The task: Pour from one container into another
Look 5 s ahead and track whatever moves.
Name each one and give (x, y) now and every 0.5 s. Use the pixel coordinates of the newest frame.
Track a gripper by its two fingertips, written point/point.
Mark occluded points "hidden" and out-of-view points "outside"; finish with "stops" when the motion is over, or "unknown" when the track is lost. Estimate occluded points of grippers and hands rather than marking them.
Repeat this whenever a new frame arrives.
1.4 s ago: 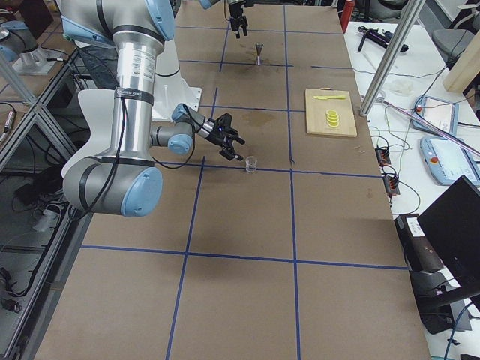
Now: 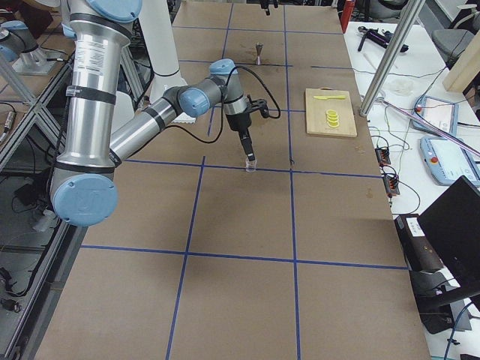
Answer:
robot's left gripper: (276, 11)/(269, 18) outside/(288, 0) outside outside/(277, 1) stops
robot's right gripper: (249, 148)/(252, 160) (269, 168)/(275, 186) (266, 195)/(268, 220) (264, 208)/(265, 234) (261, 219)/(260, 246) (258, 222)/(255, 249) (257, 222)/(254, 249) (259, 221)/(257, 248) (261, 224)/(260, 251) stops

